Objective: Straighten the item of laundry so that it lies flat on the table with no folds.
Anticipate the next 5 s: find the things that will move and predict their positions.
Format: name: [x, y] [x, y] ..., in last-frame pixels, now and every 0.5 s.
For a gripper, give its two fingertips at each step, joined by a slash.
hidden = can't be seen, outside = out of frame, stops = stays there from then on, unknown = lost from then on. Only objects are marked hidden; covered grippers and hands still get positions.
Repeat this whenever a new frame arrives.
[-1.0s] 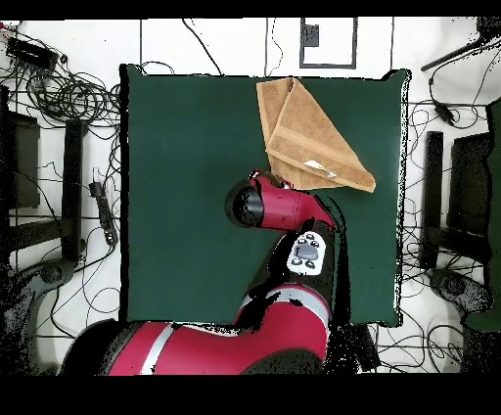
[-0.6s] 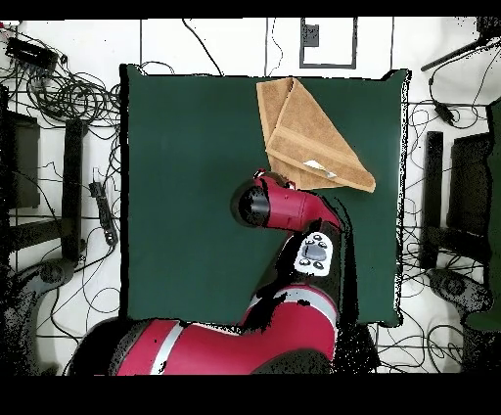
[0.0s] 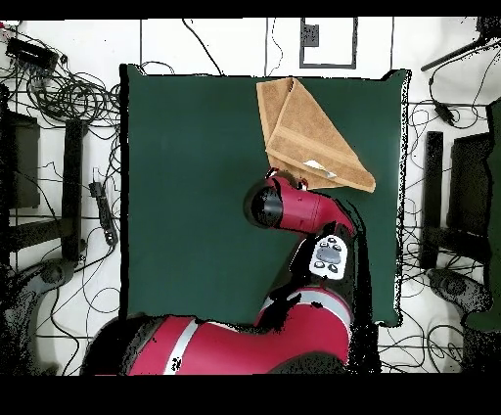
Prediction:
gripper: [288, 173]/[302, 180] [284, 172]/[297, 178] [284, 171]/[297, 178] [282, 171]/[295, 177] [277, 170]/[290, 176] [272, 170]/[286, 176] [268, 172]/[282, 178] [267, 175]/[280, 181] [266, 183]/[279, 189] [265, 182]/[279, 188] [269, 182]/[269, 182]

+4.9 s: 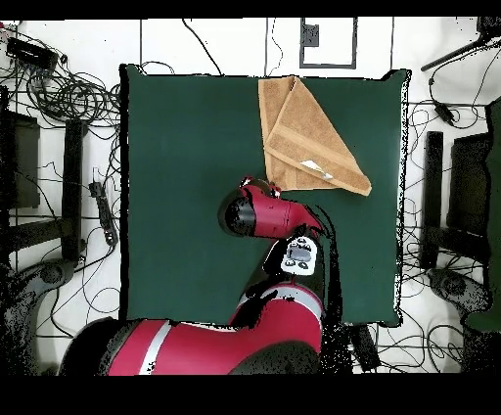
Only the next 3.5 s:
tan towel: [303, 143] [303, 143] [302, 144] [297, 146] [290, 149] [287, 153] [288, 154] [299, 152]
gripper: [266, 182]/[272, 184] [269, 182]/[269, 182] [268, 182]/[268, 182] [261, 181]/[261, 181] [248, 181]/[248, 181] [248, 188]/[248, 188] [252, 190]/[252, 190] [293, 178]/[293, 178]

